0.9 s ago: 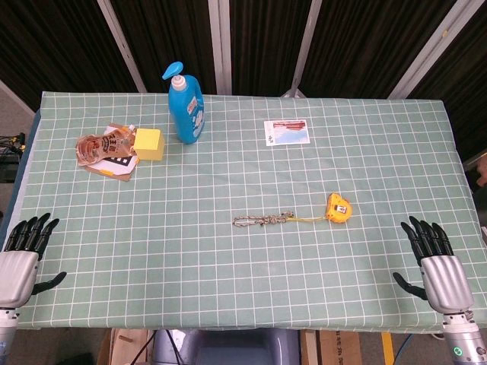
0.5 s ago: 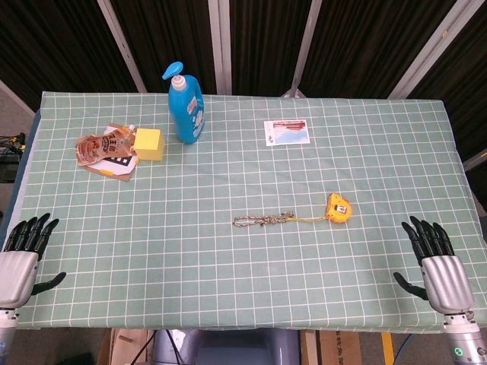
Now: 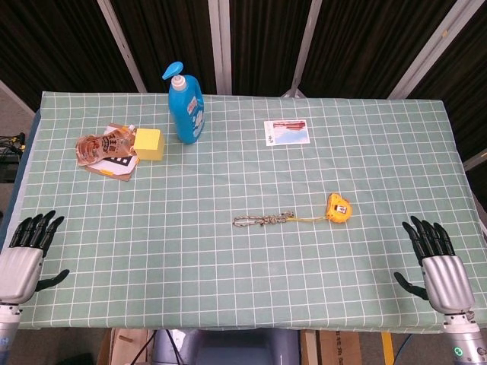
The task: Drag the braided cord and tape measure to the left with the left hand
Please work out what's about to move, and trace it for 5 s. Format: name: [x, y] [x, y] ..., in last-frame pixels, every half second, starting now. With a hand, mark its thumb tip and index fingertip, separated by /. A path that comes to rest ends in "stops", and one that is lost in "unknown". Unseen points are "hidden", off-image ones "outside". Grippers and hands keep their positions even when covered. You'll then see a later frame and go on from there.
braided cord: [264, 220] [264, 220] [264, 220] [264, 220] [264, 220] [264, 220] [264, 220] [263, 220] [251, 212] [211, 203] [142, 201]
yellow tape measure: [338, 209] [338, 209] [338, 209] [338, 209] [338, 209] [338, 209] [338, 209] [338, 209] [327, 210] [287, 212] [222, 213]
left robot hand: [68, 271]/[63, 217] [114, 251]/[129, 202] [184, 233]/[199, 202] [218, 226]/[227, 206] [231, 227]/[239, 212] [240, 227]/[245, 217] [240, 226]/[245, 219] [238, 225]/[243, 219] [224, 215]/[228, 209] [183, 202]/[186, 196] [113, 198]/[114, 192]

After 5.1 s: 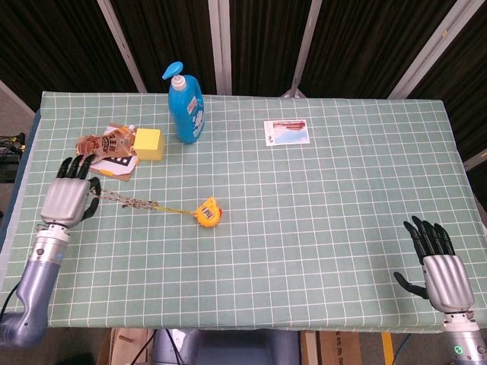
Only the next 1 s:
braided cord: [126, 201] [90, 202] [100, 214]
yellow tape measure: [208, 214] [174, 214] [174, 214]
left robot hand: [97, 198]/[97, 192] [59, 198]/[59, 192] [68, 224]/[63, 176]

